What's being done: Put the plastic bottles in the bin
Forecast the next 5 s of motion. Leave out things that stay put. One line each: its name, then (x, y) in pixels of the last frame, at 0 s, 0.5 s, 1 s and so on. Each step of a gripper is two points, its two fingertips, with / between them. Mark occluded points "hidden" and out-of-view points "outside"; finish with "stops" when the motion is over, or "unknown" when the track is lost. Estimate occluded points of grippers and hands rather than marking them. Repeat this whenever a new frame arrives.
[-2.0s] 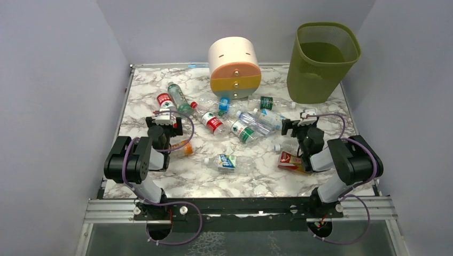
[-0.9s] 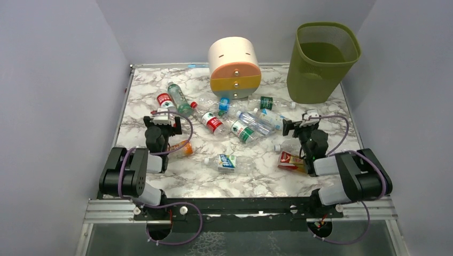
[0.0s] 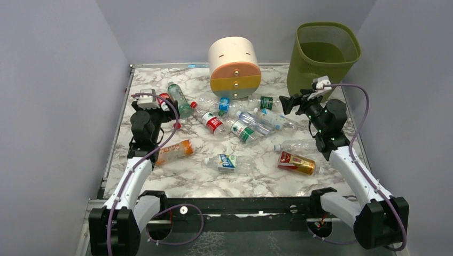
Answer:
left gripper: (134, 102)/(175, 100) (163, 86)/(184, 95) (168, 109)/(196, 120) (170, 113)/(199, 126) (170, 111)/(201, 125) (164, 100)/(198, 113) (169, 99)/(199, 114) (175, 100)/(200, 118) stops
right gripper: (280, 97)/(304, 90) (279, 97)/(301, 88) (280, 101)/(303, 94) (281, 106)/(303, 93) (274, 119)/(294, 99) (270, 134)/(287, 110) (272, 129)/(282, 103) (267, 133)/(268, 107) (267, 126)/(264, 102) stops

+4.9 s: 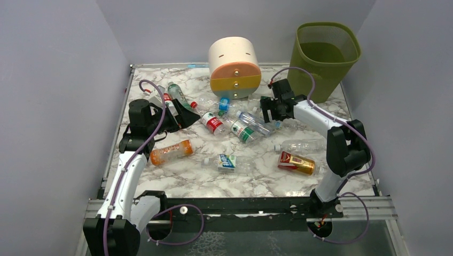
clear bottle with light blue label: (274, 120) (273, 122) (273, 124) (272, 121) (273, 109) (274, 70) (298, 34) (302, 37) (307, 40) (313, 54) (317, 68)
left gripper: (175, 100)/(200, 117) (173, 106)/(200, 123) (175, 113)/(200, 130) (175, 113)/(200, 131) (175, 113)/(200, 131) (176, 109)/(201, 127) (176, 101)/(201, 119) stops
right gripper: (266, 122)/(261, 100) (265, 126)/(260, 105) (265, 128)/(263, 107) (266, 127)/(265, 106) (269, 116)/(269, 93) (267, 80)/(272, 55) (290, 43)/(302, 16) (296, 40)/(310, 15) (303, 37)/(319, 14) (296, 38)/(312, 14) (276, 64)/(287, 39)

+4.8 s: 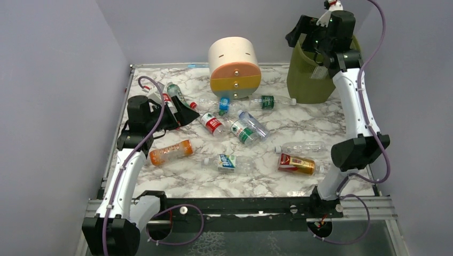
clear bottle with blue, green and white label: (229, 163) (229, 163) (229, 163) (229, 163) (229, 160) (227, 156) (226, 150) (245, 104) (283, 43) (306, 32) (324, 27)
left gripper: (174, 96)/(200, 115) (173, 102)/(200, 120) (173, 109)/(199, 127) (173, 116)/(198, 134) (173, 114)/(198, 132) (173, 112)/(198, 130) (172, 108)/(198, 126) (171, 97)/(198, 115) (171, 91)/(200, 109) (174, 92)/(201, 110) (179, 93)/(204, 112)
right gripper: (287, 41)/(302, 16) (260, 100)/(263, 76) (235, 156)/(225, 134) (230, 172)/(214, 155) (230, 173)/(214, 157) (231, 168)/(215, 152) (231, 162)/(215, 145) (245, 116)/(240, 95) (274, 53)/(284, 29) (298, 37)/(313, 17) (319, 23)/(339, 7)

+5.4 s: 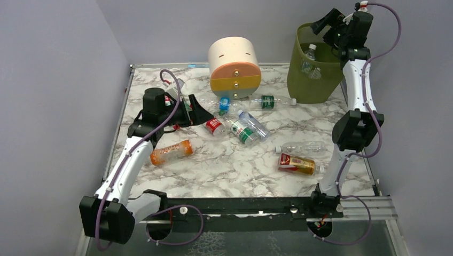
bottle with red and gold label: (298, 164) (298, 164) (298, 164) (298, 164) (298, 165) (298, 165) (298, 165) (298, 165) (293, 165) (281, 160) (266, 148)
clear unlabelled bottle: (302, 149) (302, 149) (302, 149) (302, 149) (302, 146) (299, 133) (299, 121) (300, 109) stops
left gripper: (191, 95)/(214, 117) (226, 103)/(242, 128) (260, 124)/(263, 145) (293, 145)/(284, 163) (304, 155)/(289, 168) (306, 161)/(291, 172) (302, 161)/(291, 174) (297, 160)/(290, 174) (293, 160)/(286, 174) (278, 155)/(275, 169) (259, 145)/(263, 158)
right gripper: (311, 29)/(334, 9) (313, 42)/(342, 24) (310, 55)/(334, 53) (306, 69)/(325, 82) (303, 76)/(321, 92) (301, 79)/(319, 94) (300, 80)/(318, 95) (299, 81)/(317, 95) (299, 81)/(317, 96) (299, 82)/(317, 97) (297, 85)/(315, 99)

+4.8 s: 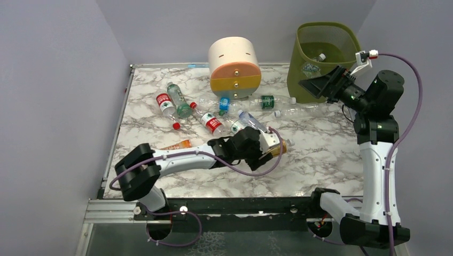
bottle with red and gold label: (271, 151) (257, 142) (248, 130) (248, 129) (248, 128) (249, 126) (249, 124) (243, 113) (266, 76) (299, 50) (318, 43)
left gripper: (265, 148)/(269, 161) (248, 139)/(253, 153) (239, 130)/(244, 143) (239, 129)/(245, 142) (239, 128)/(246, 141) (239, 127)/(248, 139) (236, 123)/(252, 139) (230, 122)/(246, 133) (227, 128)/(242, 138) (229, 131)/(242, 142) (231, 131)/(244, 143)
right gripper: (299, 83)/(316, 98) (294, 90)/(314, 101) (273, 104)/(292, 113) (258, 110)/(276, 118) (249, 115)/(266, 121) (247, 115)/(263, 122) (247, 115)/(263, 122) (246, 102)/(260, 108) (271, 64)/(285, 74) (306, 40)/(320, 54) (327, 33)/(340, 49)

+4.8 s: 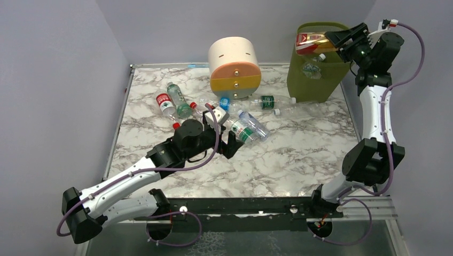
bottle with red and gold label: (316, 42) (321, 43) (327, 43) hidden hidden hidden hidden hidden hidden hidden hidden
left gripper: (231, 131)/(243, 143) (231, 131)/(244, 143) (231, 131)/(244, 144) (240, 128)/(251, 141) (250, 125)/(258, 139) (267, 117)/(275, 130) (286, 107)/(295, 119) (294, 104)/(303, 116) (298, 104)/(307, 116) (300, 108)/(307, 120) (300, 115)/(307, 127)
right gripper: (325, 33)/(338, 49) (330, 33)/(342, 49) (335, 33)/(346, 49) (331, 33)/(343, 51) (325, 34)/(339, 52) (319, 49)/(332, 67) (312, 69)/(325, 87) (309, 76)/(323, 93) (308, 77)/(322, 94) (306, 80)/(321, 96) (305, 82)/(320, 97)

